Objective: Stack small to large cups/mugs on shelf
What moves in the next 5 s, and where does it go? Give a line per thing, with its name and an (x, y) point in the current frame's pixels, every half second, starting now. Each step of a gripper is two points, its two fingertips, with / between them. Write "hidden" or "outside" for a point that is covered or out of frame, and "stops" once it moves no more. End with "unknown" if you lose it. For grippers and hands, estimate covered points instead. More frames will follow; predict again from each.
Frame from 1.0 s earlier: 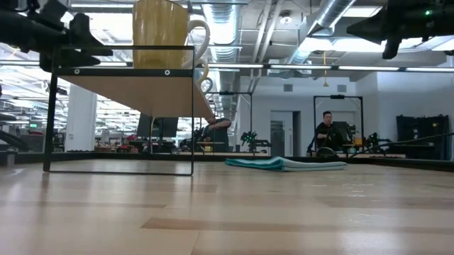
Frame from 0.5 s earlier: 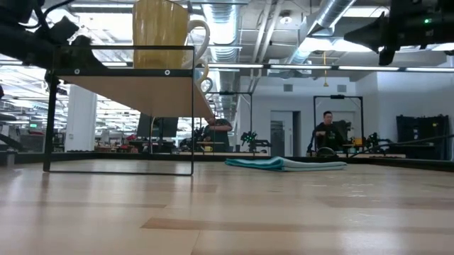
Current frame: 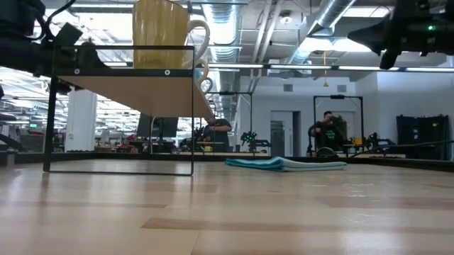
robot's left gripper: (114, 82)/(123, 77) (113, 84)/(122, 79) (112, 85)/(121, 80) (113, 80)/(123, 73) (113, 81)/(123, 75) (115, 90)/(126, 85) stops
robot's right gripper: (348, 36)/(348, 37) (351, 42)/(351, 43) (349, 53)/(349, 54) (349, 55)/(349, 56) (347, 66)/(347, 67) (347, 84)/(347, 85) stops

